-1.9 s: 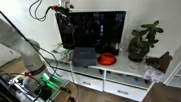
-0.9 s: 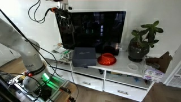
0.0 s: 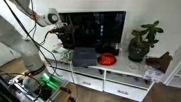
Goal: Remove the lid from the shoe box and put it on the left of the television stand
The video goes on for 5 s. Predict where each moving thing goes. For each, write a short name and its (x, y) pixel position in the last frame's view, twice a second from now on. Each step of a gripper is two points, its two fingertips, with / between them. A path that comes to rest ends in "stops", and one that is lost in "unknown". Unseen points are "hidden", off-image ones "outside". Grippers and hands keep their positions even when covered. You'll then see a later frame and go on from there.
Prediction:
gripper: (69, 41)/(63, 42) (72, 46)/(66, 47) (72, 46)/(66, 47) (72, 48)/(66, 49) (75, 49)/(70, 50) (76, 51)/(72, 52) (77, 52)/(73, 53) (77, 52)/(74, 53) (77, 52)/(74, 53) (77, 51)/(75, 52) (76, 50)/(74, 51)

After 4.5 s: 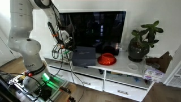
dark blue shoe box lid: (84, 53) (84, 52) (83, 52) (84, 50) (84, 49) (84, 46) (81, 45) (71, 45) (61, 46) (53, 45) (49, 45)
gripper: (77, 51)/(75, 52) (76, 50)/(74, 51) (76, 49)/(74, 50) (76, 47)/(74, 48) (76, 44)/(75, 44) (77, 40)/(77, 41) (73, 40)/(72, 40) (61, 41)/(61, 41) (51, 41)/(51, 41) (43, 39)/(43, 39) (39, 38)/(39, 38)

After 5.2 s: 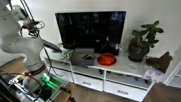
dark blue shoe box lid: (49, 45) (48, 45) (45, 47) (44, 46) (44, 45) (47, 44) (49, 44) (51, 45) (51, 46) (52, 48) (53, 49)
gripper: (39, 38)/(39, 38) (39, 38)/(38, 38) (32, 40)/(32, 40) (34, 42)/(34, 42) (35, 41)/(34, 41) (38, 42)/(38, 42) (41, 43)/(41, 43) (43, 44)/(43, 44) (44, 44)/(44, 45) (45, 45)/(45, 45) (46, 44)/(45, 47)

